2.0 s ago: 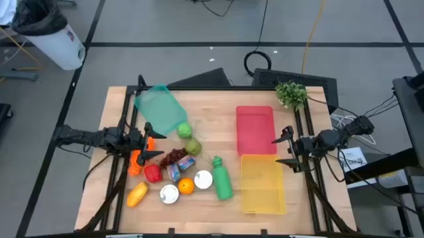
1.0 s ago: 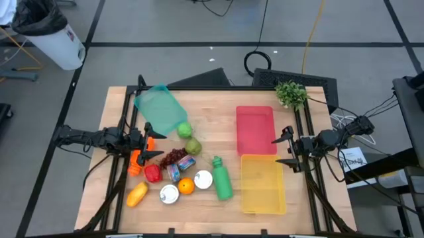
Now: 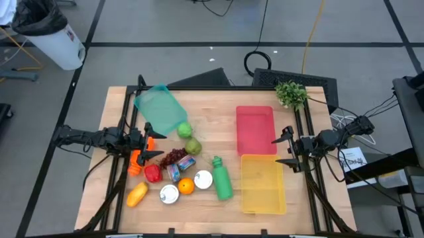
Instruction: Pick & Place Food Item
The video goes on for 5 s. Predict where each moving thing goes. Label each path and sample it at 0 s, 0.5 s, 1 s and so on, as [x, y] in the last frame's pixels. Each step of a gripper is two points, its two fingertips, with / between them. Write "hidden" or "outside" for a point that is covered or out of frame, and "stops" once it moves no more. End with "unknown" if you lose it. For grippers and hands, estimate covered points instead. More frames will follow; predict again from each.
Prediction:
robot's left gripper: [167, 139]/[165, 153] [167, 139]/[165, 153] [167, 139]/[165, 153] [166, 133]/[166, 147] [168, 137]/[166, 147] [170, 142]/[166, 152] [182, 152]/[183, 167] [186, 155]/[190, 168] [183, 157]/[189, 169] [184, 159]/[187, 167] [189, 158]/[191, 166]

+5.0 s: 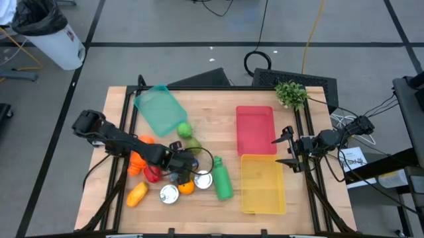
blue-labeled tuna can: [190, 163] [203, 149] [213, 136] [218, 140] [218, 142] [218, 142] [213, 143] [214, 146] [214, 147] [231, 160] [248, 173]
robot's left gripper: [189, 158]/[191, 166] [203, 143]/[204, 152] [212, 130]/[214, 139] [218, 138]/[219, 148] [217, 137]/[219, 146] [217, 137]/[219, 146] [218, 140]/[218, 149] [218, 143]/[218, 153] [219, 143]/[219, 155] [211, 137]/[211, 152] [215, 137]/[216, 148]
robot's right gripper: [275, 161]/[270, 145] [275, 161]/[270, 145] [277, 160]/[272, 143] [279, 146]/[275, 132] [263, 143]/[265, 128] [233, 149]/[232, 133] [217, 150]/[217, 133] [217, 151]/[216, 134] [217, 151]/[217, 141] [228, 160]/[226, 151] [257, 180]/[253, 172]

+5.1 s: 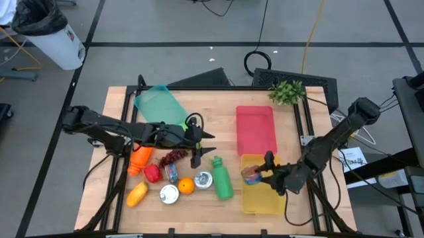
robot's left gripper: [215, 138]/[217, 148] [216, 139]/[218, 148] [216, 138]/[217, 146] [216, 137]/[218, 146] [216, 137]/[218, 146] [216, 138]/[218, 146] [216, 138]/[217, 146] [216, 138]/[217, 146] [216, 138]/[217, 146] [216, 137]/[217, 146] [199, 154]/[200, 163]
robot's right gripper: [258, 180]/[255, 172] [256, 178]/[253, 172] [255, 180]/[252, 166] [256, 188]/[253, 171] [256, 185]/[256, 167] [254, 163]/[254, 146] [255, 157]/[255, 147] [255, 151]/[255, 150] [255, 150]/[255, 149] [255, 152]/[255, 146] [261, 154]/[260, 145]

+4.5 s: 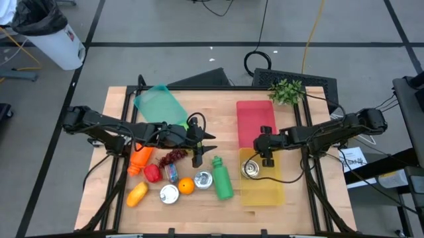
robot's left gripper: [216, 137]/[217, 146] [199, 154]/[200, 163] [173, 182]/[177, 189] [174, 182]/[178, 188] [159, 173]/[171, 178] [161, 173]/[176, 175] [162, 174]/[177, 175] [164, 173]/[177, 175] [168, 165]/[175, 168] [198, 146]/[203, 152] [231, 147]/[232, 155]
robot's right gripper: [255, 152]/[255, 146] [261, 154]/[260, 145] [260, 161]/[257, 151] [260, 160]/[257, 150] [260, 160]/[256, 149] [260, 160]/[256, 149] [260, 160]/[256, 149] [260, 160]/[256, 150] [260, 160]/[256, 149] [258, 161]/[255, 150] [251, 154]/[250, 142]

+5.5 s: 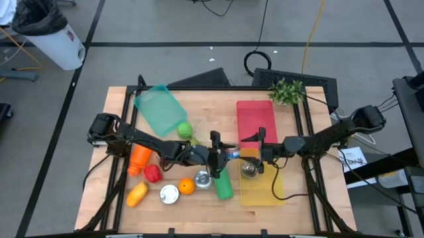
blue-labeled tuna can: [231, 151] [232, 152] [234, 154] [244, 161] [250, 164] [250, 162] [250, 165] [250, 167] [250, 167] [250, 165] [248, 162]
robot's left gripper: [235, 148]/[235, 157] [235, 150]/[235, 159] [235, 149]/[236, 162] [224, 142]/[225, 158] [225, 135]/[228, 149] stops
robot's right gripper: [238, 157]/[239, 141] [231, 159]/[231, 145] [233, 159]/[232, 150] [247, 163]/[247, 156] [254, 167]/[253, 160] [252, 165]/[251, 158] [252, 171]/[251, 155] [255, 178]/[252, 161] [262, 193]/[256, 177] [260, 194]/[255, 181] [256, 188]/[253, 178]

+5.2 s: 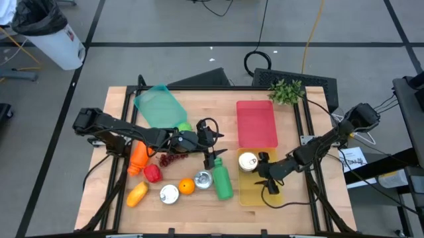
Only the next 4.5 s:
bunch of purple grapes: [173, 157] [173, 157] [173, 157] [173, 157] [173, 157] [173, 157] hidden hidden hidden [199, 148]
robot's left gripper: [224, 136]/[228, 149] [224, 135]/[228, 149] [225, 138]/[227, 152] [216, 137]/[218, 151] [195, 139]/[196, 150] [175, 143]/[180, 152] [170, 151]/[175, 161] [173, 153]/[178, 161] [176, 157]/[176, 157] [206, 144]/[206, 144]
robot's right gripper: [254, 183]/[251, 173] [259, 189]/[256, 180] [267, 173]/[263, 163] [268, 159]/[266, 150] [268, 159]/[267, 150] [268, 159]/[266, 151] stops

